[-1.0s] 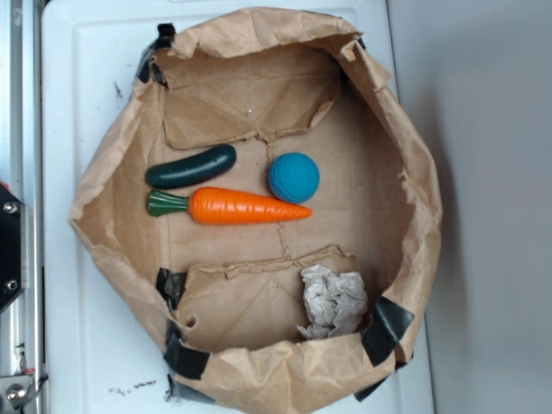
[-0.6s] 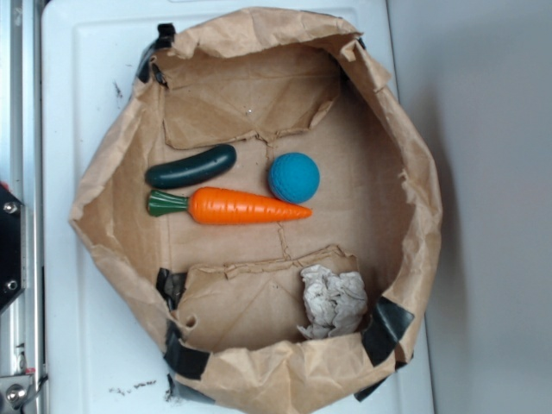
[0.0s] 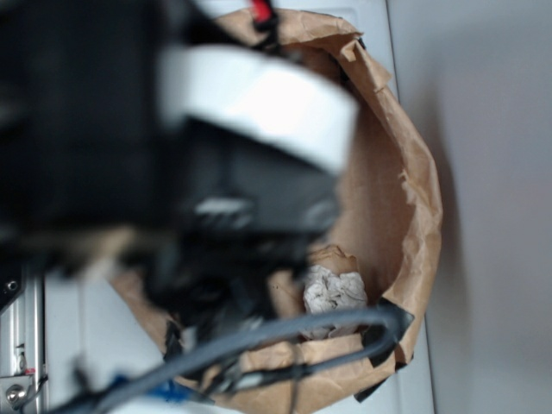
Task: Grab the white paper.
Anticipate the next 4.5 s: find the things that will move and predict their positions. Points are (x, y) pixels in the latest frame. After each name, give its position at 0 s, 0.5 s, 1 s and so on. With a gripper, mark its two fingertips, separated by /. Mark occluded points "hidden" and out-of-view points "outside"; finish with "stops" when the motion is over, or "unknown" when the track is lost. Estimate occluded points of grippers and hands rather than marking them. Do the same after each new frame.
crumpled white paper: (333, 302) (333, 302) (333, 302) (333, 305) (334, 308) (334, 310) hidden hidden (332, 283) (317, 172)
black robot gripper: (177, 220)/(280, 237) (241, 166)/(341, 190) (254, 155)/(354, 181) (249, 192)/(342, 217) (244, 228)/(330, 253) (247, 260)/(324, 283) (284, 276)/(338, 292) (320, 292)/(353, 302) (315, 266)/(346, 274) (304, 163)/(338, 173)

